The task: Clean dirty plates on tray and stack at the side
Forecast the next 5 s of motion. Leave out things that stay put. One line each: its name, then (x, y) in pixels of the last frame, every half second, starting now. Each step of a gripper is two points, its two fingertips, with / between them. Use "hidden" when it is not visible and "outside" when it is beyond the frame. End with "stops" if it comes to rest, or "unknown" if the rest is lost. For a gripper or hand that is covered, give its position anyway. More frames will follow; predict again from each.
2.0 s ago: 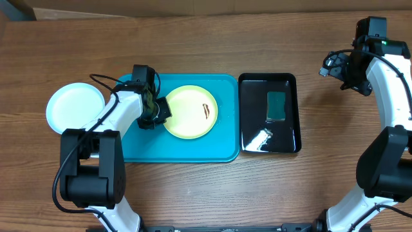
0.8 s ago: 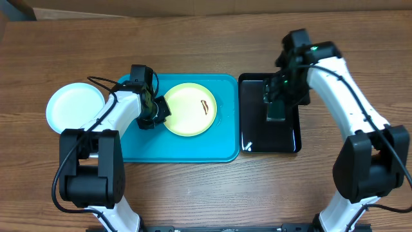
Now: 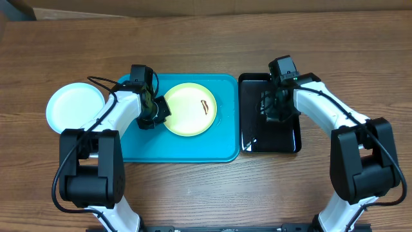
green sponge: (275, 108) (274, 109) (275, 110) stops
robot's right gripper: (266, 108)/(286, 109) (270, 109)/(282, 109) (278, 107)/(278, 107) (270, 117)/(277, 117) (264, 112)/(280, 112) (265, 113)/(280, 113) (269, 107)/(272, 107) (264, 110)/(281, 109) (265, 115)/(282, 115) (266, 115)/(280, 115) (274, 117)/(274, 117)

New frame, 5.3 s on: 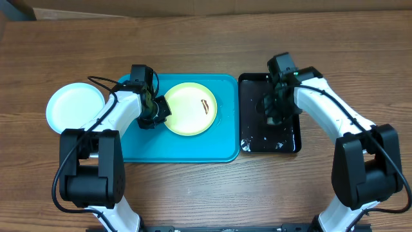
green sponge: (274, 112) (274, 107) (274, 103) (274, 103) (274, 105) (271, 101) (240, 90) (200, 93) (202, 103) (203, 106) (206, 107)
robot's right gripper: (275, 111)/(275, 111) (275, 108)/(275, 108) (276, 102)/(276, 102) (276, 104)/(276, 104) (276, 107)/(276, 107) (275, 106)/(275, 106) (245, 86)/(245, 86) (199, 94)/(199, 94) (209, 97)/(209, 97) (212, 105)/(212, 105) (210, 106)/(210, 106)

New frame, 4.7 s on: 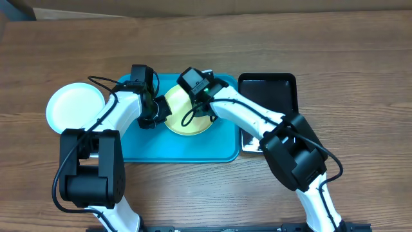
yellow plate: (190, 109) (190, 109) (190, 109) (190, 109) (190, 109) (190, 109) (190, 109) (189, 111) (197, 108) (219, 99) (241, 91)
green sponge: (203, 107) (207, 108) (215, 97) (222, 86) (239, 89) (264, 101) (278, 108) stops
robot's left gripper: (163, 119)/(164, 118) (163, 118)/(164, 118) (163, 119)/(163, 119) (163, 119)/(163, 119) (163, 119)/(163, 118) (163, 118)/(164, 118) (163, 119)/(164, 118) (164, 119)/(164, 119) (155, 110)/(155, 110) (153, 93)/(153, 93) (204, 84)/(204, 84)
robot's right gripper: (211, 106)/(211, 106) (210, 106)/(210, 106) (196, 110)/(196, 110) (202, 91)/(202, 91) (270, 91)/(270, 91) (275, 109)/(282, 110) (266, 91)/(296, 94) (314, 84)/(343, 96) (318, 80)/(346, 93) stops

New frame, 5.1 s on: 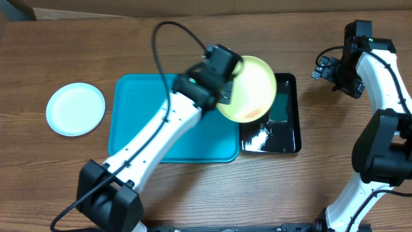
yellow plate: (245, 89) (265, 90) (268, 86) (275, 89) (239, 81) (156, 77) (89, 86) (53, 100) (63, 104) (69, 103) (75, 107)
robot's left gripper: (213, 84)/(213, 84) (233, 82)/(233, 82) (244, 80)/(245, 80) (254, 80)/(254, 80) (220, 82)/(220, 82) (126, 87)/(126, 87) (45, 120)/(45, 120) (36, 125)/(36, 125) (46, 127)/(46, 127) (48, 125)/(48, 125) (54, 131)/(59, 124)

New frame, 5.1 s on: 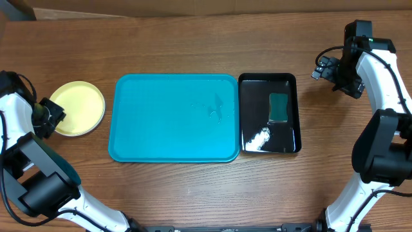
robot's left gripper: (55, 131)/(63, 121) (77, 99)/(98, 78) (98, 92)/(122, 74) stops
robot's right gripper: (317, 79)/(346, 92) (317, 79)/(346, 92) (317, 79)/(346, 92) (317, 79)/(345, 92) (311, 49)/(346, 61) (369, 88)/outside (368, 128)/(408, 127) (327, 124)/(359, 120) (310, 125)/(340, 125) (298, 132)/(333, 128) (298, 133)/(334, 128)

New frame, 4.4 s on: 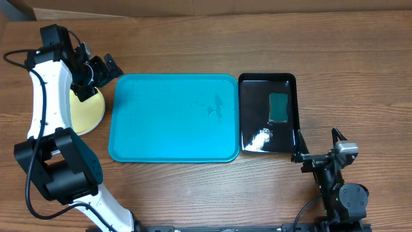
robot's left gripper: (99, 91)/(122, 73) (99, 91)/(122, 73) (99, 91)/(122, 73) (99, 91)/(122, 73) (128, 68)/(159, 57) (115, 103)/(151, 97) (117, 134)/(151, 132) (104, 125)/(141, 127) (119, 136)/(152, 136) stops

